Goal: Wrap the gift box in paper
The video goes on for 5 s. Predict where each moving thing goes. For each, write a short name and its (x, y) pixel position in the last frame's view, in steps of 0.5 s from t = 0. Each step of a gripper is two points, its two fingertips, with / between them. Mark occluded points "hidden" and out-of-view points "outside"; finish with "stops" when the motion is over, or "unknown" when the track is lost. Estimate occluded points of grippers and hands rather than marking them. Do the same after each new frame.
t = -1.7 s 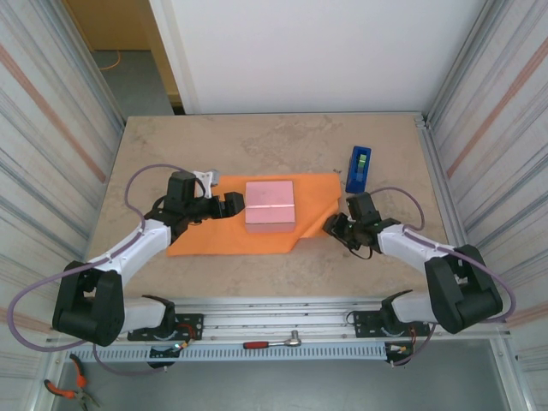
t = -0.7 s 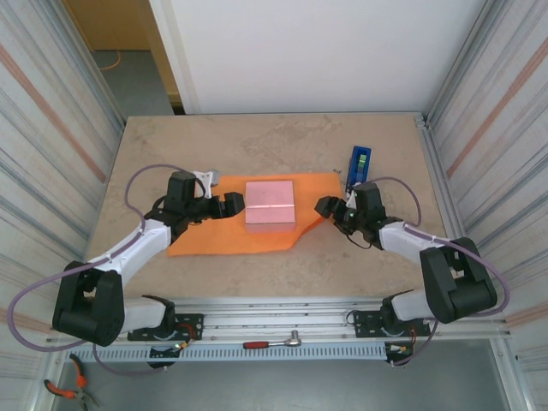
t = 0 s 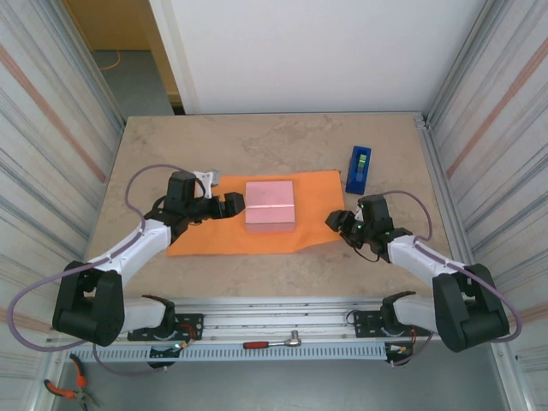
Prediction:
orange wrapping paper: (257, 213) (248, 212) (241, 212) (238, 213) (237, 213) (235, 212) (235, 212) (235, 212) (237, 212) (243, 213) (249, 213)
robot's left gripper: (226, 203)/(245, 201) (230, 194)/(248, 192) (252, 186)/(270, 185) (269, 188)/(287, 188) (279, 194)/(281, 194) (267, 195)/(268, 195) (263, 201)/(264, 201) (241, 190)/(258, 190) (238, 196)/(261, 195) (245, 200)/(258, 199) (251, 204)/(260, 203)
robot's right gripper: (327, 220)/(337, 230) (331, 223)/(332, 223) (297, 219)/(297, 219) (286, 221)/(287, 221) (280, 221)/(281, 221) (290, 200)/(299, 202) (273, 199)/(278, 200) (271, 206)/(273, 207) (270, 206)/(273, 207) (273, 202)/(276, 202) (289, 191)/(292, 192)

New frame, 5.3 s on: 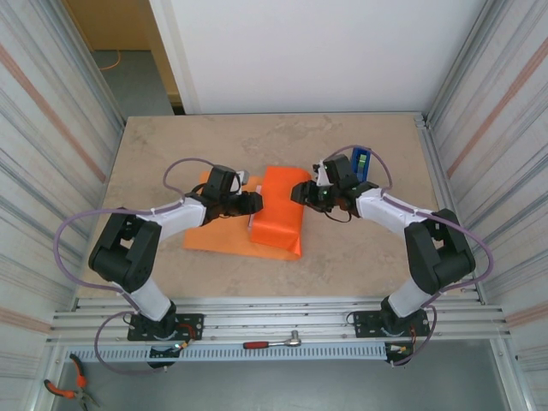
robot's left gripper: (253, 205)/(262, 204) (254, 209)/(263, 208) (254, 209)/(262, 208) (252, 208)/(262, 207) (246, 195)/(264, 191) (251, 208)/(267, 204) stops
robot's right gripper: (291, 196)/(302, 200) (295, 197)/(303, 200) (296, 189)/(305, 193) (279, 210)/(283, 211) (279, 209)/(282, 210) (280, 209)/(283, 209) (286, 184)/(288, 185) (277, 195)/(280, 196) (279, 199)/(279, 199) (283, 185)/(284, 185) (281, 194)/(281, 194)

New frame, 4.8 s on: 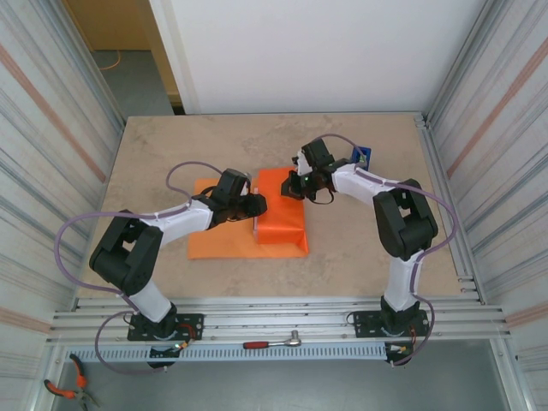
orange wrapping paper: (253, 215) (253, 215) (253, 215) (253, 214) (255, 214) (254, 213) (253, 213) (253, 213) (263, 213) (273, 213) (278, 213)
robot's left gripper: (255, 208)/(264, 206) (223, 208)/(236, 202) (189, 239)/(205, 228) (188, 244)/(205, 233) (205, 230)/(222, 221) (204, 203)/(220, 195) (203, 215)/(210, 211) (202, 218)/(203, 217) (235, 217)/(236, 217) (283, 211)/(284, 211) (290, 218)/(291, 218)

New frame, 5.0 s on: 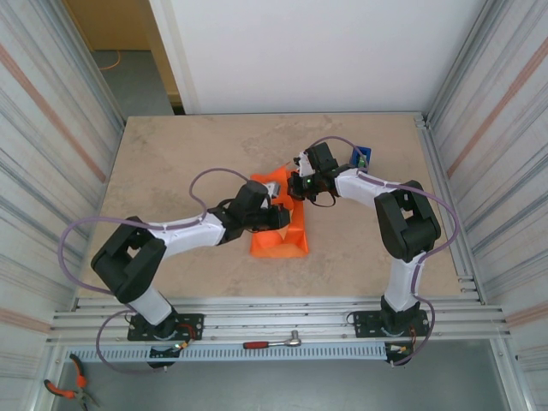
robot's left gripper: (290, 218)/(291, 218) (289, 219)/(290, 219) (289, 219)/(290, 219) (289, 219)/(290, 219) (271, 197)/(284, 193) (243, 196)/(258, 189) (253, 210)/(269, 206) (254, 213)/(269, 209) stops
robot's right gripper: (281, 194)/(281, 194) (287, 188)/(290, 190) (292, 173)/(309, 182) (284, 193)/(304, 201) (289, 198)/(301, 204) (289, 198)/(300, 204) (287, 197)/(301, 205) (301, 186)/(308, 190) (295, 197)/(295, 197) (300, 189)/(304, 192) (287, 196)/(305, 206)

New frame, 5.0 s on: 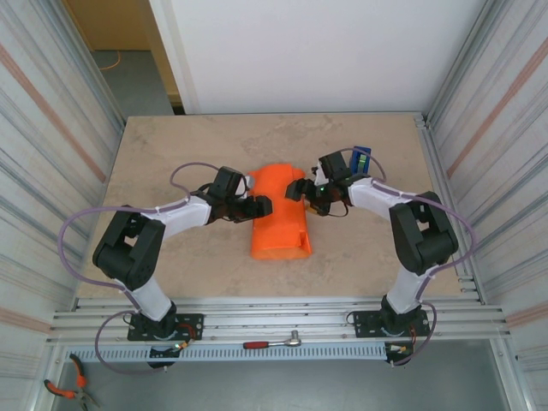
robot's left gripper: (255, 214)/(271, 210) (241, 201)/(257, 194) (245, 204)/(261, 199) (251, 211)/(269, 208) stops
robot's right gripper: (287, 197)/(305, 207) (287, 201)/(297, 206) (287, 201)/(297, 206) (287, 201)/(296, 206) (298, 188)/(309, 195) (302, 192)/(303, 192) (297, 194)/(297, 194) (293, 193)/(294, 193) (294, 194)/(294, 194) (293, 196)/(293, 197) (330, 170)/(337, 177)

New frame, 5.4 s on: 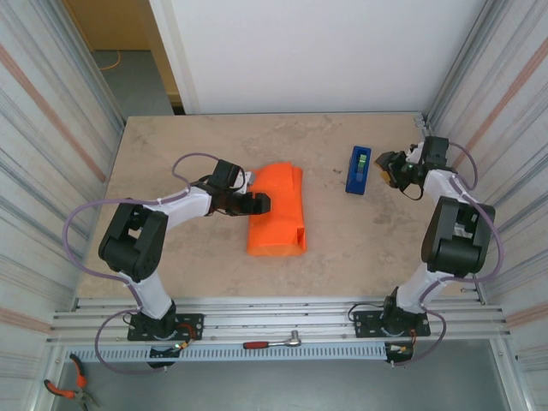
robot's right gripper: (375, 162)/(380, 172) (366, 164)/(370, 173) (361, 167)/(364, 174) (361, 169)/(362, 173) (361, 173)/(361, 173) (362, 169)/(362, 170) (361, 172)/(361, 173) (357, 184)/(357, 184) (357, 186)/(357, 186) (352, 194)/(352, 194) (319, 176)/(319, 176)

